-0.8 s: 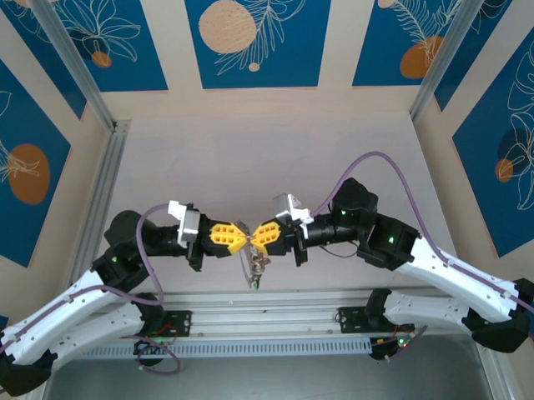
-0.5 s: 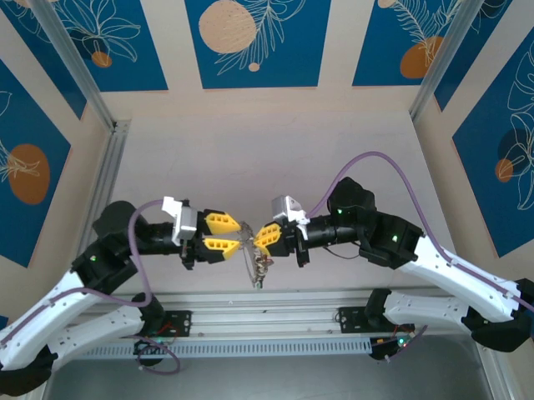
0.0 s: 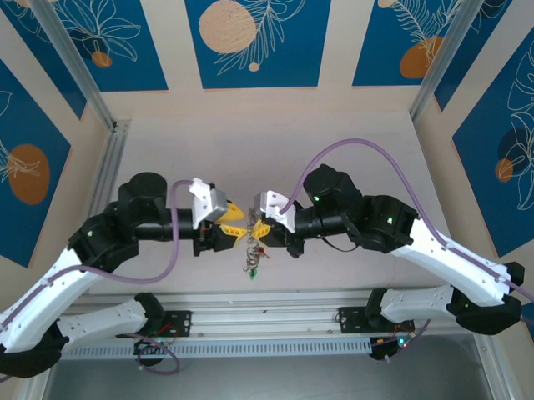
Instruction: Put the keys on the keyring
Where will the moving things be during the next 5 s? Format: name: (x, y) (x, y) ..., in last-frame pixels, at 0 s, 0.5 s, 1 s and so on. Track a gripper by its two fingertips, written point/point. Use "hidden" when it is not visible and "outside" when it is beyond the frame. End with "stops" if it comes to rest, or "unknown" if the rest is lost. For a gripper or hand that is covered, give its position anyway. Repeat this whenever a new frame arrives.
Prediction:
metal keyring plate with rings: (252, 241) (253, 244) (251, 245) (251, 246) (254, 247) (253, 249) (251, 250) (250, 251) (246, 257) (241, 261) (239, 265)
key with green tag: (252, 273) (259, 276) (259, 275) (261, 275) (268, 275) (273, 271) (270, 273) (262, 280) (257, 286) (240, 294) (249, 292)
key with red tag: (263, 252) (264, 252) (262, 251) (264, 250) (268, 249) hidden hidden (264, 259) (263, 263) (259, 271) (258, 275)
key with yellow tag: hidden hidden hidden hidden hidden hidden hidden hidden (261, 274) (259, 282) (260, 285)
robot's left gripper: (243, 216)/(246, 231) (244, 221)/(247, 234) (245, 225)/(246, 233) (246, 227)/(247, 233) (252, 229)/(252, 229) (250, 233)/(250, 234) (247, 233)/(247, 234) (246, 235)/(246, 235) (243, 237)/(243, 238) (244, 236)/(244, 236) (237, 239)/(237, 239)
robot's right gripper: (254, 234)/(254, 234) (251, 235)/(251, 235) (249, 238)/(249, 238) (249, 237)/(249, 236) (257, 233)/(257, 233) (255, 225)/(255, 225) (262, 229)/(263, 221) (248, 238)/(248, 233) (243, 243)/(243, 238) (247, 252)/(247, 245) (246, 266)/(246, 258)

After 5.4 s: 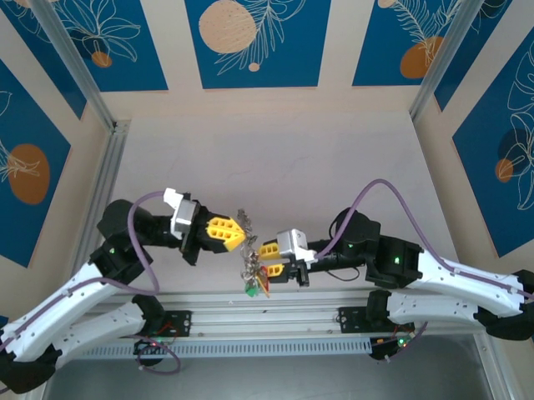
metal keyring plate with rings: (248, 250) (250, 252) (258, 233) (251, 241) (253, 239) stops
key with green tag: (251, 291) (275, 273) (285, 242) (270, 248) (273, 250) (276, 251) (278, 253) stops
key with red tag: (264, 277) (277, 248) (277, 222) hidden hidden (285, 225) stops
key with yellow tag: (263, 287) (282, 255) (286, 227) (271, 235) (280, 235) (288, 235) stops
key with black tag: (253, 239) hidden hidden hidden hidden hidden hidden hidden (273, 218) stops
robot's left gripper: (243, 233)/(243, 234) (249, 227)/(249, 227) (257, 210)/(257, 210) (250, 220)/(251, 220) (261, 218)/(261, 218) (278, 215)/(278, 215) (267, 213)/(279, 223) (191, 191)/(222, 200) (164, 187)/(197, 191) (147, 203)/(177, 202) (154, 192)/(183, 192)
robot's right gripper: (254, 269)/(253, 259) (270, 240)/(273, 230) (297, 212)/(316, 196) (325, 207)/(349, 195) (329, 208)/(354, 198) (329, 208)/(355, 198) (327, 207)/(357, 199) (344, 193)/(374, 195) (351, 196)/(381, 201) (342, 190)/(371, 192) (341, 186)/(368, 186)

